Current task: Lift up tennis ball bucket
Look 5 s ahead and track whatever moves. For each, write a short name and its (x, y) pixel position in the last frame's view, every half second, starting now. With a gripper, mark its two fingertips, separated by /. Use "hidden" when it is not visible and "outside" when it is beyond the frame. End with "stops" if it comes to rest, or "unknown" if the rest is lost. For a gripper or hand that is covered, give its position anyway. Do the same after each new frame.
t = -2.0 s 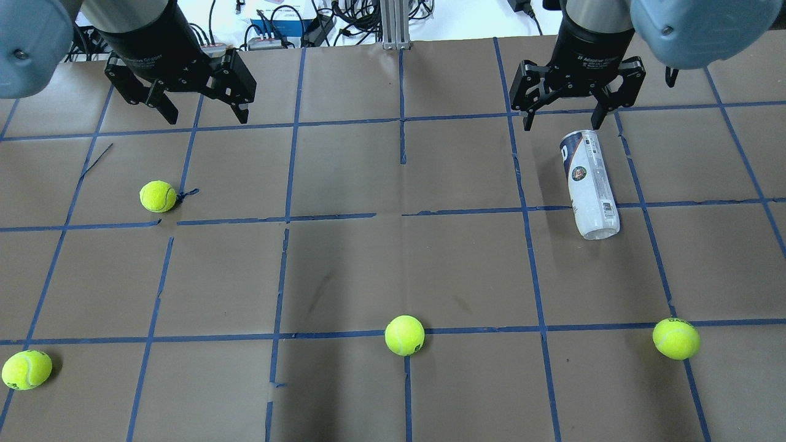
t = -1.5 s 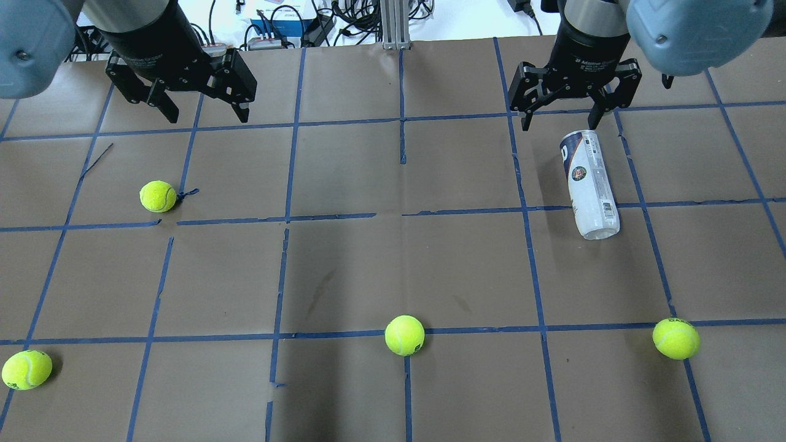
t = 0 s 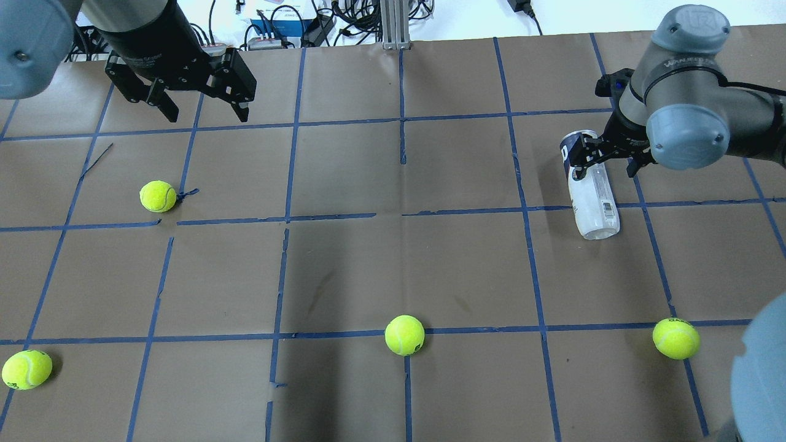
white and blue tennis ball can: (589, 184) (589, 184) (588, 183) (557, 155) (490, 142) (414, 132) (398, 139) (400, 151) stops
robot's left gripper: (179, 117)/(243, 116) (179, 117)/(243, 116) (180, 117)/(243, 116) (180, 117)/(244, 116) (179, 116)/(243, 116) (179, 116)/(243, 115) (157, 118)/(220, 115) (178, 132)/(231, 129) (241, 139)/(283, 131) (311, 148)/(346, 131) (336, 149)/(367, 132)
robot's right gripper: (580, 174)/(626, 173) (567, 178)/(610, 178) (567, 179)/(603, 178) (546, 158)/(568, 151) (452, 132)/(466, 113) (398, 141)/(403, 118) (395, 154)/(395, 128) (398, 163)/(397, 124) (419, 123)/(423, 82) (470, 91)/(486, 48) (529, 82)/(564, 50)

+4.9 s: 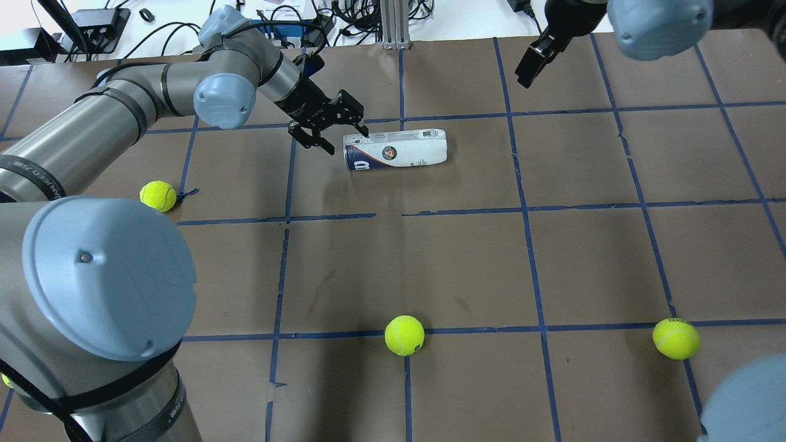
white and blue tennis ball can: (395, 150) (409, 148) (414, 130) (415, 100) (401, 91) (350, 100) (327, 117) (329, 125) stops
robot's left gripper: (334, 150)/(365, 132) (355, 147)/(376, 134) (381, 122)/(385, 120) (392, 73)/(393, 72) (380, 63)/(381, 62) (345, 81)/(347, 81) (337, 98)/(339, 99) (333, 101)/(346, 107) (295, 69)/(343, 87) (221, 88)/(280, 99) (201, 137)/(262, 144)
robot's right gripper: (524, 82)/(557, 49) (543, 90)/(597, 72) (540, 97)/(600, 85) (540, 95)/(599, 88) (540, 93)/(602, 88) (545, 94)/(607, 89) (546, 97)/(607, 94) (552, 97)/(613, 97) (556, 97)/(618, 95) (554, 96)/(615, 94) (547, 93)/(609, 93)

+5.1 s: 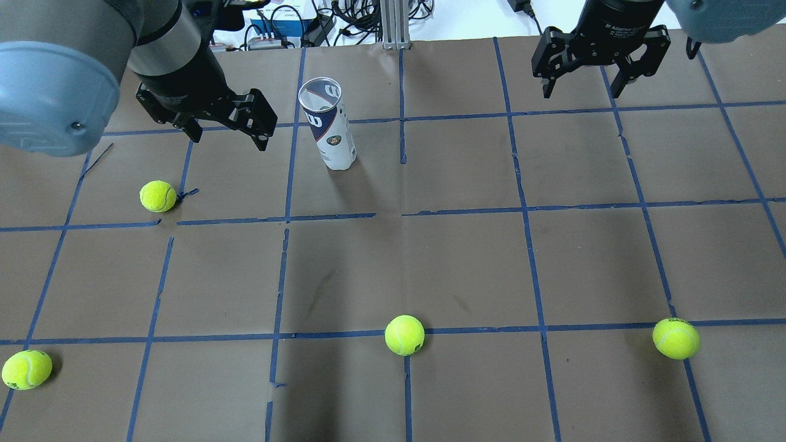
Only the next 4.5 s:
robot's left gripper: (199, 139)/(260, 143) (192, 144)/(256, 144) (193, 144)/(257, 143) (185, 143)/(249, 142) (177, 145)/(241, 142) stops
robot's right gripper: (543, 93)/(605, 93) (526, 98)/(588, 97) (521, 101)/(582, 100) (521, 103)/(581, 102) stops

